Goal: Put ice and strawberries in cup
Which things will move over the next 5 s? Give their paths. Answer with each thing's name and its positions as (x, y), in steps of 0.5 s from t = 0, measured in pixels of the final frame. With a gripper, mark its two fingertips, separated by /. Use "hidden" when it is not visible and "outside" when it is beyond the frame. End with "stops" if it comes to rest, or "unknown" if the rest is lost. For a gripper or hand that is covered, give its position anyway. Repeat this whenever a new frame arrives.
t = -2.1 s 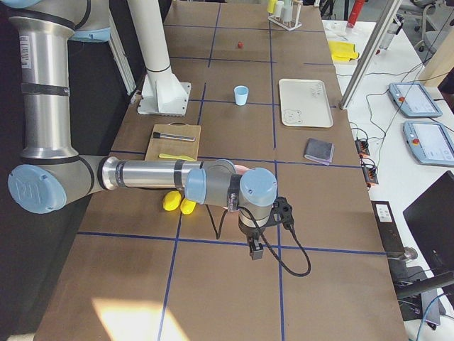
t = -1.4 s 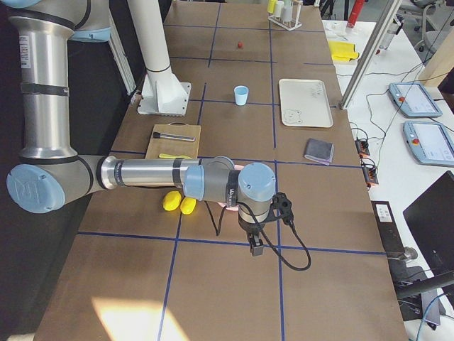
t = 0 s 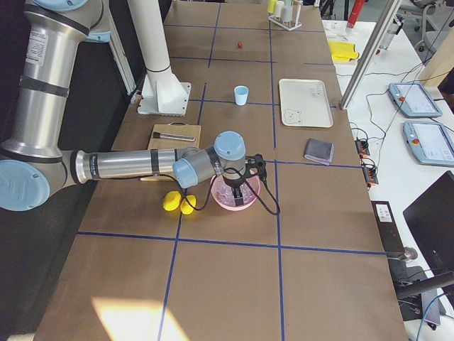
clear ice cube: (229, 195) (229, 195) (229, 195) (229, 195) (229, 195) (229, 195) (233, 186) (241, 164) (249, 143) (248, 118) (243, 93)
robot's right gripper: (235, 180)/(239, 201) (233, 174)/(237, 194) (230, 177)/(234, 196) (227, 181)/(231, 197) (226, 183)/(230, 198) (227, 186)/(229, 197) (227, 189)/(228, 193) (234, 177)/(235, 181) (248, 143)/(249, 147) (246, 111)/(246, 114) (242, 87)/(242, 90)

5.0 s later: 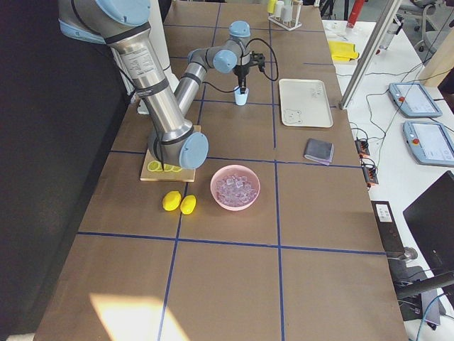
robot's right gripper: (242, 87)/(242, 90) (242, 79)/(243, 82) (241, 82)/(242, 85) (241, 78)/(241, 87) (242, 75)/(242, 87) (251, 83)/(253, 96) (256, 112)/(262, 127) (247, 150)/(257, 167) (248, 165)/(256, 182) (245, 168)/(251, 185) (239, 172)/(245, 188)

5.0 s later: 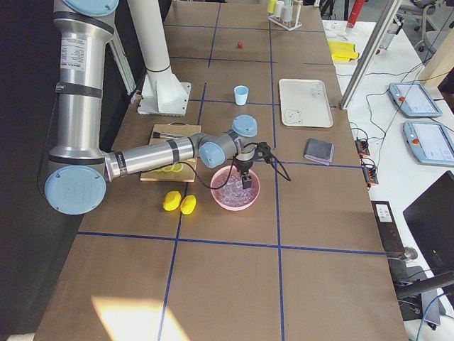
clear ice cube: (241, 184) (241, 184) (241, 184) (244, 177) (250, 164) (255, 150) (248, 116) (242, 91) (239, 82) hidden hidden
robot's right gripper: (239, 172)/(245, 188) (237, 174)/(242, 189) (237, 179)/(240, 187) (236, 177)/(238, 182) (245, 164)/(246, 169) (254, 134)/(255, 139) (246, 100)/(246, 104) (239, 75)/(239, 79) (238, 79)/(238, 82) (240, 85)/(240, 88) (241, 81)/(241, 90)

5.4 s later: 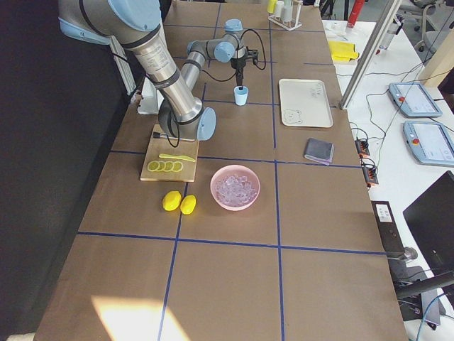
robot's right gripper: (242, 78)/(241, 88) (245, 82)/(246, 94) (246, 108)/(251, 121) (246, 136)/(254, 152) (240, 154)/(248, 172) (239, 162)/(245, 180) (234, 164)/(239, 180) (230, 169)/(235, 183) (228, 172)/(232, 186) (227, 174)/(230, 186) (226, 176)/(229, 187)

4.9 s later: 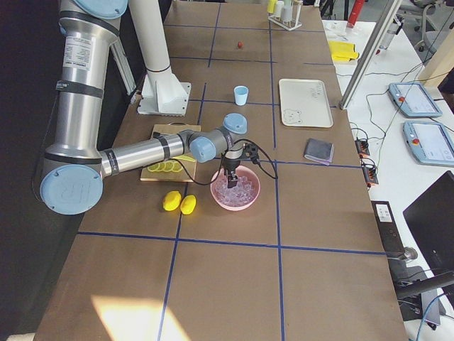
clear ice cube: (233, 186) (235, 180) (237, 174) (243, 164) (250, 148) (247, 116) (244, 89) (242, 87) (240, 85) hidden hidden
robot's right gripper: (226, 176)/(230, 187) (227, 179)/(228, 183) (231, 173)/(232, 177) (243, 158)/(244, 162) (251, 132)/(252, 136) (247, 101)/(248, 105) (240, 84)/(240, 87) (238, 83)/(238, 86) (239, 82)/(238, 85) (240, 78)/(240, 86) (240, 75)/(240, 86)

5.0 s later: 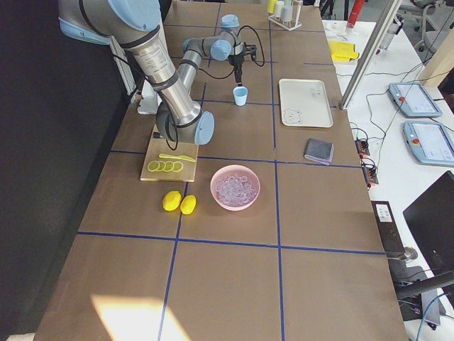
robot's left gripper: outside outside outside outside outside outside (255, 6)/(252, 12) (250, 16)/(247, 23) (244, 28)/(242, 35) (241, 39)/(239, 46) (239, 42)/(237, 49)
robot's right gripper: (240, 75)/(240, 86) (242, 77)/(242, 88) (250, 79)/(251, 91) (265, 96)/(270, 108) (274, 132)/(284, 148) (259, 181)/(271, 201) (240, 216)/(246, 241) (242, 226)/(247, 252) stops

